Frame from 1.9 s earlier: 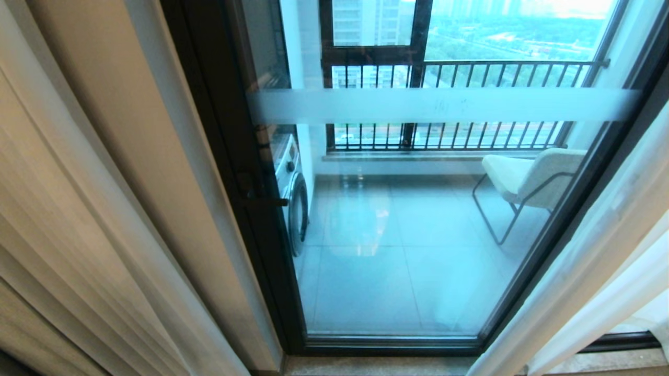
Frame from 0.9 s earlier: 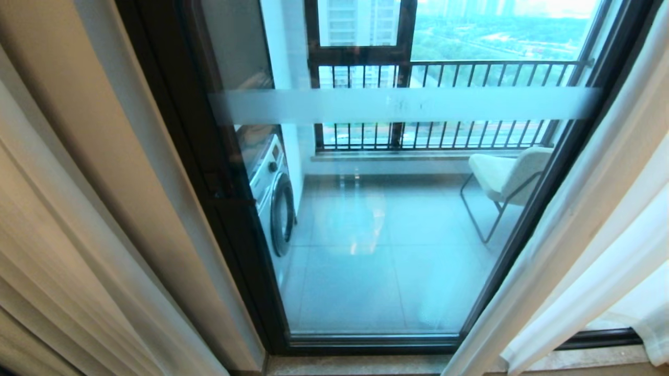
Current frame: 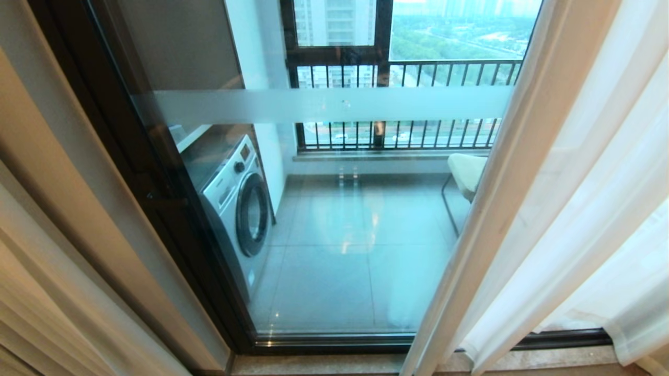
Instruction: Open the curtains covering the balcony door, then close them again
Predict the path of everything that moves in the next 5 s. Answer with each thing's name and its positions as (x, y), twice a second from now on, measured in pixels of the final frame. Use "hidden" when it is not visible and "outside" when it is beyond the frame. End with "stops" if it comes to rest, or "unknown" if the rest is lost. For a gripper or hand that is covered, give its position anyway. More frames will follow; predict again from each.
robot's right gripper: outside outside outside outside outside outside outside (652, 360) (600, 279) (565, 237) (530, 215)

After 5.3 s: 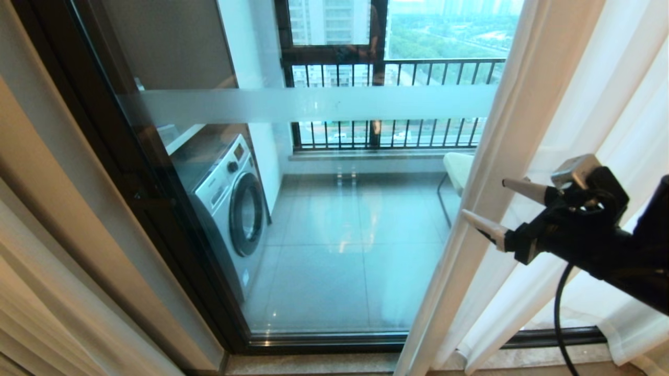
robot's right gripper: (501, 196) (490, 188) (492, 179) (497, 178) (507, 173) (509, 166) (511, 167) (522, 167) (529, 169) (532, 158) (534, 160)

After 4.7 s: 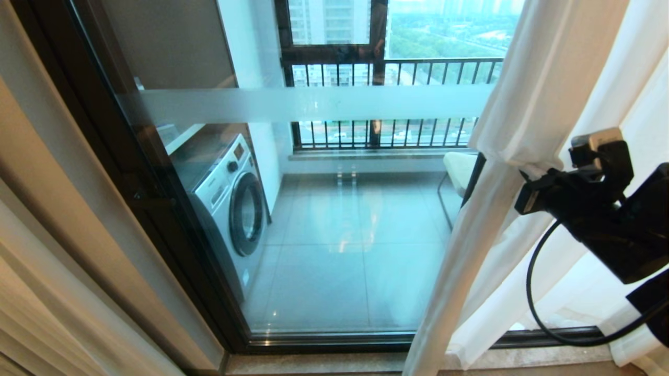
white sheer curtain: (561, 182) (564, 182) (566, 182) (566, 182) (566, 182) (566, 182) (567, 182) (562, 181) (551, 180) (542, 180) (531, 180)

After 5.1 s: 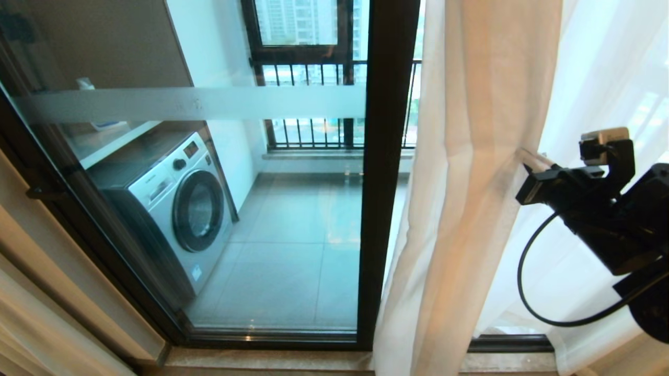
white sheer curtain: (530, 180) (516, 180) (501, 178) (484, 174) (463, 172) (441, 169) (416, 167) (398, 169) (396, 169) (398, 169) (415, 165)
robot's right gripper: (537, 153) (537, 152) (537, 152) (537, 146) (535, 145) (534, 146) (536, 144) (537, 139) (537, 141) (556, 120) (607, 97)

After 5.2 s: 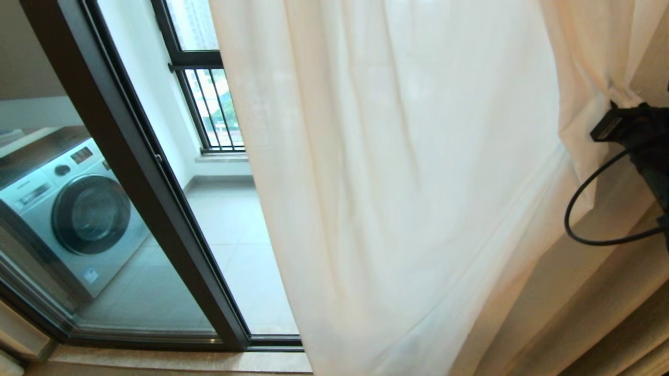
white sheer curtain: (424, 163) (459, 162) (492, 171) (511, 180) (530, 189) (547, 197) (559, 203) (570, 208) (578, 213) (585, 219) (584, 218)
robot's right gripper: (631, 90) outside outside stops

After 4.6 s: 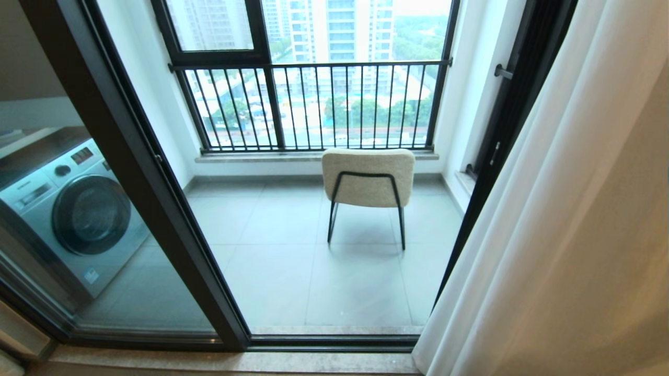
white sheer curtain: (586, 220) (583, 217) (578, 212) (571, 207) (560, 203) (547, 194) (535, 186) (533, 181) (531, 178) (525, 177) (519, 174)

